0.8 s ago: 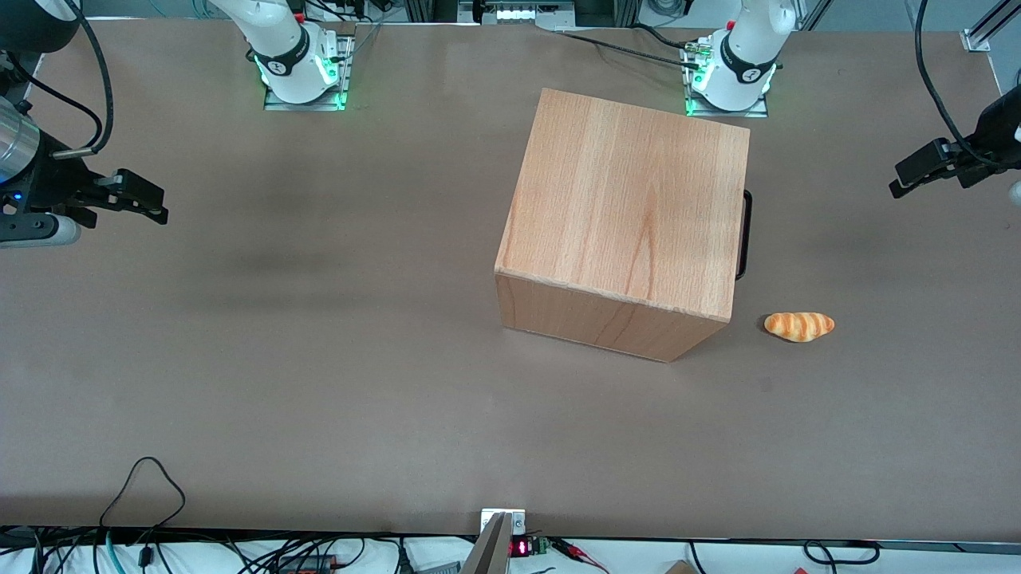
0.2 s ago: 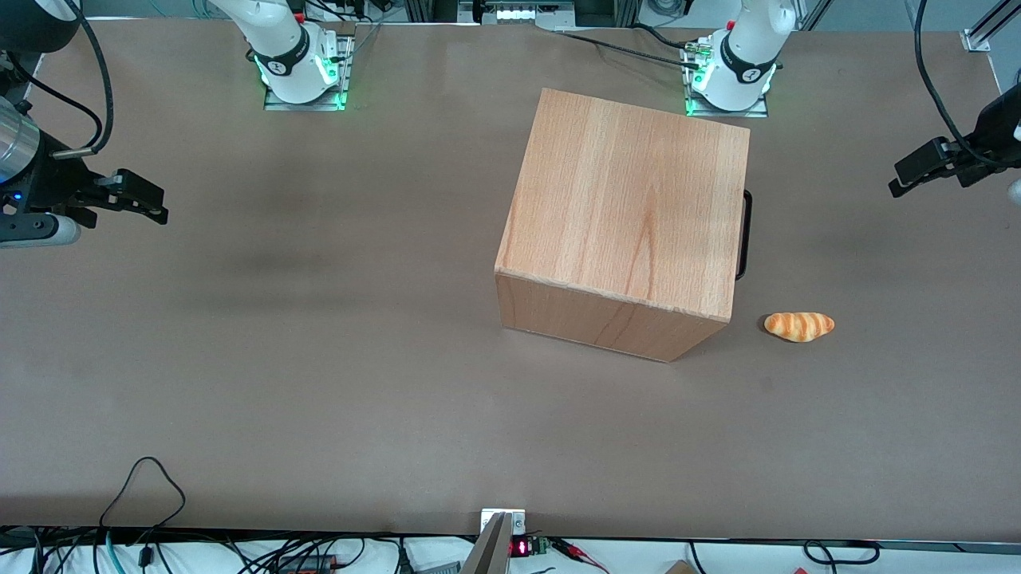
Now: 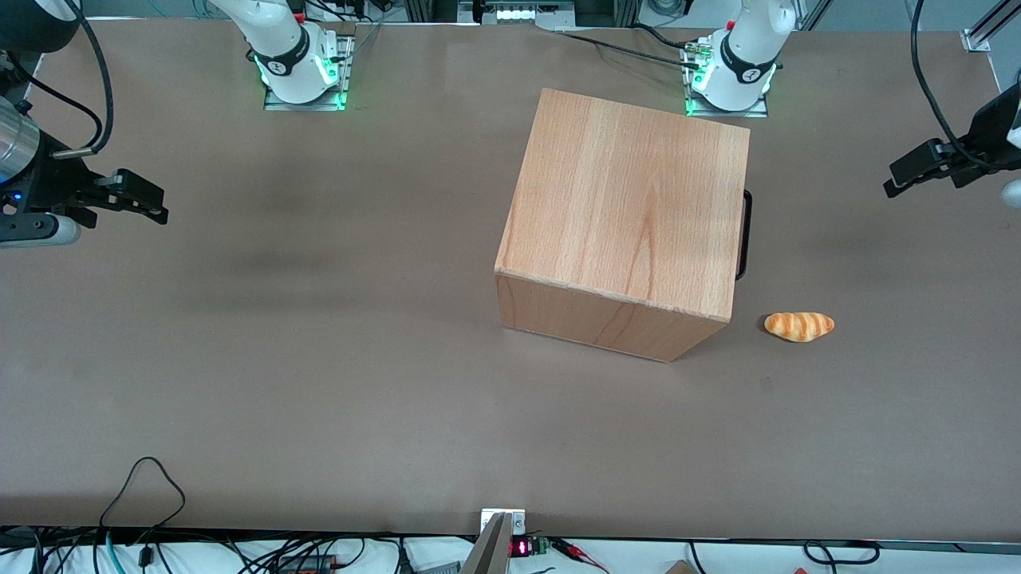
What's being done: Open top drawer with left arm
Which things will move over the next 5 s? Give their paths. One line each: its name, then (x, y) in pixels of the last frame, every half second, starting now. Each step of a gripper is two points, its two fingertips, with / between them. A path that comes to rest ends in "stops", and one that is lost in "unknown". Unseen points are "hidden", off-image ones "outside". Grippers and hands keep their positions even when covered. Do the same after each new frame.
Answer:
wooden top drawer with black handle: (654, 236) (654, 236) (654, 236) (654, 236) (654, 236) (654, 236) (658, 236) (661, 237) (703, 244) (779, 256) (813, 261)
right gripper: (885, 191)/(890, 171) (843, 208)/(849, 191) (794, 219)/(799, 203) (775, 222)/(780, 208) (757, 225)/(762, 213) (741, 232)/(747, 221) (740, 242)/(744, 232) (742, 248)/(745, 237) (786, 254)/(789, 244) (866, 268)/(869, 259) (899, 276)/(902, 267)

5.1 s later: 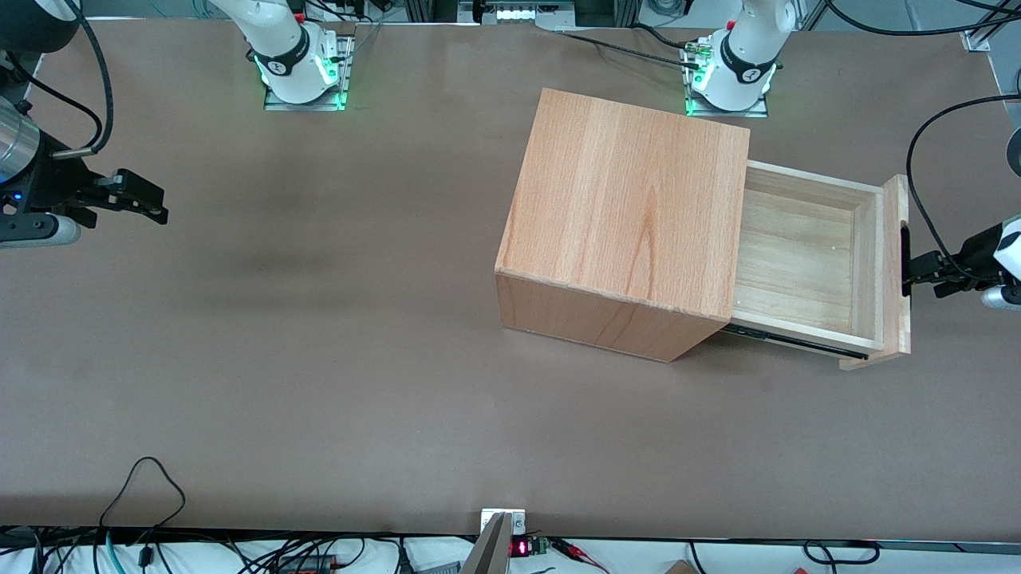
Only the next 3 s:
right gripper: (901, 277)/(905, 268) (903, 281)/(906, 273) (925, 269)/(930, 264) (933, 224)/(940, 214) (915, 164)/(925, 142) (896, 167)/(905, 146) (892, 172)/(901, 151)

